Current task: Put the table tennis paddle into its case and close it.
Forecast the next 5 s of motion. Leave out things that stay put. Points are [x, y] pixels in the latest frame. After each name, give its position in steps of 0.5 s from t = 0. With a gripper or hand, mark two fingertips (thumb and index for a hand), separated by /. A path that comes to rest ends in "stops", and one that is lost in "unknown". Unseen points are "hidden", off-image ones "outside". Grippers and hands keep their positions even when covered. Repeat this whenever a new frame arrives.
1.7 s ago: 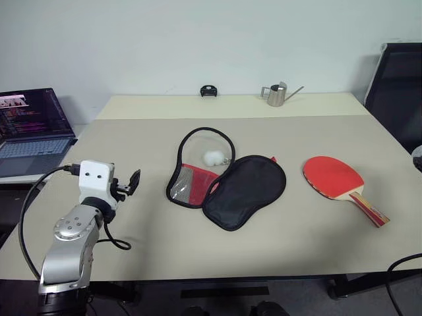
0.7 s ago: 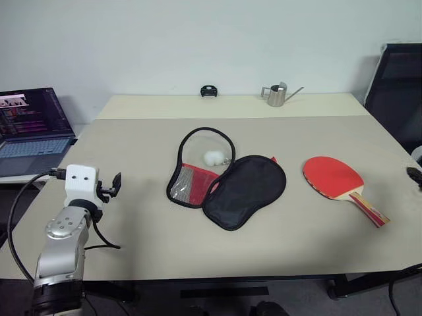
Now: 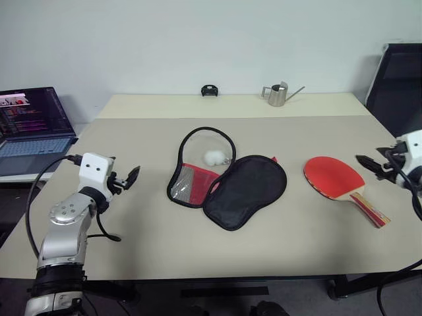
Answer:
red and black paddle case: [226, 180] [226, 180] [226, 180] [226, 180] [226, 179] [227, 178] [232, 176] [238, 171] [241, 170] [246, 171] [248, 172]
left gripper: [140, 166]/[115, 157] [159, 176]/[141, 163] [178, 186]/[167, 168] [193, 194]/[187, 172] [195, 194]/[188, 173] [196, 195]/[189, 173] [199, 197]/[192, 175] [203, 198]/[197, 176] [206, 199]/[200, 176] [209, 199]/[202, 177] [213, 198]/[207, 175]
right gripper: [355, 155]/[376, 149] [324, 174]/[343, 168] [293, 193]/[309, 186] [266, 206]/[282, 200] [266, 202]/[276, 198] [265, 198]/[271, 195] [273, 191]/[277, 189] [283, 179]/[287, 176] [289, 171]/[292, 166] [296, 161]/[296, 146] [308, 158]/[312, 143]

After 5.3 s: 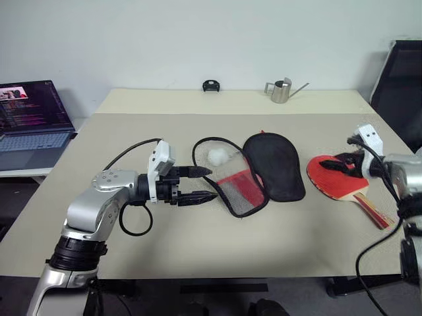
red table tennis paddle: [340, 185] [340, 185] [340, 185] [339, 184] [337, 182] [315, 144] [272, 153] [273, 158] stops
left gripper: [218, 195]/[213, 172] [232, 194]/[228, 170] [232, 194]/[228, 169] [231, 193]/[227, 169] [224, 191]/[220, 167] [213, 190]/[206, 168] [214, 189]/[207, 167] [215, 189]/[208, 167] [216, 189]/[208, 167] [211, 184]/[202, 164] [198, 180]/[185, 165]
right gripper: [319, 163]/[334, 156] [351, 201]/[371, 196] [349, 202]/[370, 197] [345, 203]/[361, 195] [346, 200]/[359, 195] [319, 165]/[332, 161] [274, 173]/[284, 169] [276, 178]/[286, 173] [273, 178]/[284, 174] [270, 166]/[289, 157] [280, 167]/[298, 151]

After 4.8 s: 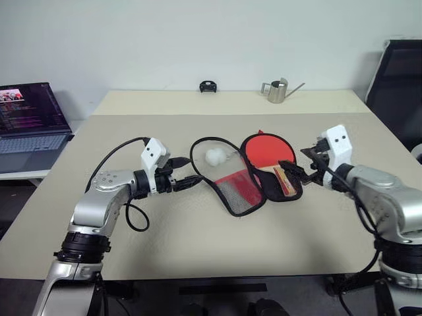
red and black paddle case: [248, 172] [248, 172] [258, 168] [268, 163] [276, 163] [277, 166] [274, 166] [272, 166] [267, 165] [264, 166] [264, 167]
left gripper: [203, 177]/[191, 160] [191, 185]/[176, 173] [222, 178]/[208, 166] [252, 172]/[239, 158] [275, 165]/[262, 152] [266, 162]/[254, 148] [238, 161]/[229, 143] [228, 160]/[218, 141] [226, 158]/[215, 140] [224, 158]/[214, 140] [211, 171]/[203, 152]
right gripper: [278, 161]/[300, 150] [282, 174]/[295, 152] [284, 173]/[299, 151] [287, 171]/[303, 151] [291, 168]/[309, 150] [296, 166]/[317, 152] [294, 168]/[315, 158] [289, 170]/[307, 162] [280, 170]/[295, 167] [275, 173]/[284, 172] [275, 176]/[282, 174]

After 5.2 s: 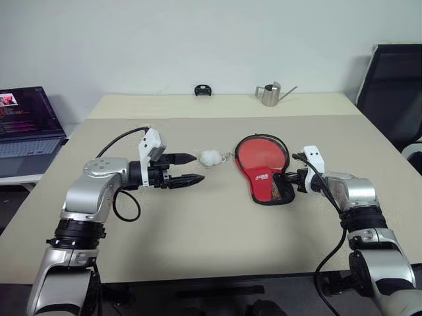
red table tennis paddle: [264, 163] [264, 176] [263, 192] [265, 202] [267, 209] stops
red and black paddle case: [264, 168] [264, 182] [264, 198] [266, 209] [268, 216] stops
white zipper charm: [212, 158] [213, 157] [217, 155] [221, 162] [224, 165] [226, 165] [224, 165] [224, 165] [223, 165] [222, 165] [226, 165]
left gripper: [205, 177]/[197, 158] [204, 202]/[200, 180] [206, 223]/[206, 197] [208, 229]/[209, 202] [209, 232]/[212, 205] [210, 232]/[212, 205] [213, 222]/[213, 197] [214, 191]/[205, 171] [216, 170]/[203, 155] [228, 162]/[214, 153] [235, 174]/[221, 163]
right gripper: [276, 177]/[282, 175] [278, 192]/[284, 190] [280, 209]/[286, 206] [282, 219]/[289, 216] [286, 225]/[292, 223] [286, 223]/[301, 221] [289, 208]/[308, 203] [254, 201]/[272, 188] [251, 202]/[268, 188] [246, 201]/[264, 188] [242, 201]/[260, 190]

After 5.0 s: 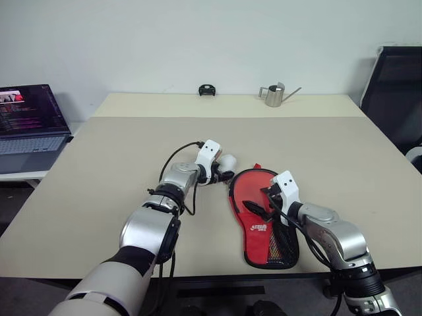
white zipper charm: [226, 165] [228, 165] [227, 165] [227, 160] [224, 165] [234, 159] [243, 154] hidden hidden hidden hidden
white VR controller: hidden hidden hidden hidden hidden hidden hidden [11, 150] [52, 127] [71, 160] [55, 191]
left gripper: [235, 174]/[221, 163] [235, 171]/[223, 165] [233, 172]/[220, 165] [233, 167]/[218, 161] [229, 172]/[215, 165] [239, 166]/[227, 160] [245, 159]/[235, 155] [251, 159]/[244, 154] [258, 155]/[253, 151] [269, 157]/[263, 153] [272, 172]/[266, 167]
right gripper: [242, 201]/[260, 190] [241, 201]/[259, 190] [244, 199]/[263, 188] [245, 197]/[263, 188] [243, 198]/[260, 189] [240, 198]/[257, 189] [243, 201]/[260, 194] [245, 205]/[262, 199] [247, 209]/[264, 203] [247, 213]/[264, 206] [246, 213]/[263, 207]
human hand: outside outside outside outside outside outside outside [22, 127]/[20, 162] [57, 101]/[61, 129] [84, 137]/[81, 162] [79, 169]/[89, 186]

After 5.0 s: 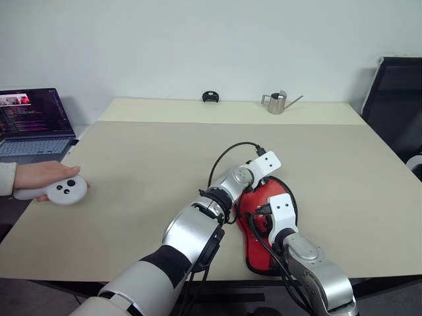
white zipper charm: hidden [266, 171] [254, 163] [256, 160] [256, 160] [256, 160] [254, 159] [253, 158] [253, 158] [265, 160] [283, 163]
left gripper: [272, 172]/[266, 167] [272, 171]/[264, 164] [229, 160]/[218, 150] [234, 174]/[225, 162] [256, 193]/[249, 178] [267, 208]/[260, 191] [266, 210]/[259, 193] [265, 209]/[258, 192] [266, 209]/[259, 192] [269, 210]/[262, 193] [271, 210]/[264, 192]
right gripper: [246, 213]/[263, 207] [239, 209]/[256, 201] [242, 203]/[259, 195] [258, 205]/[278, 195] [270, 201]/[290, 192] [269, 180]/[288, 173] [248, 155]/[263, 151] [239, 160]/[253, 154] [242, 164]/[250, 158] [254, 165]/[261, 160] [272, 168]/[278, 163]

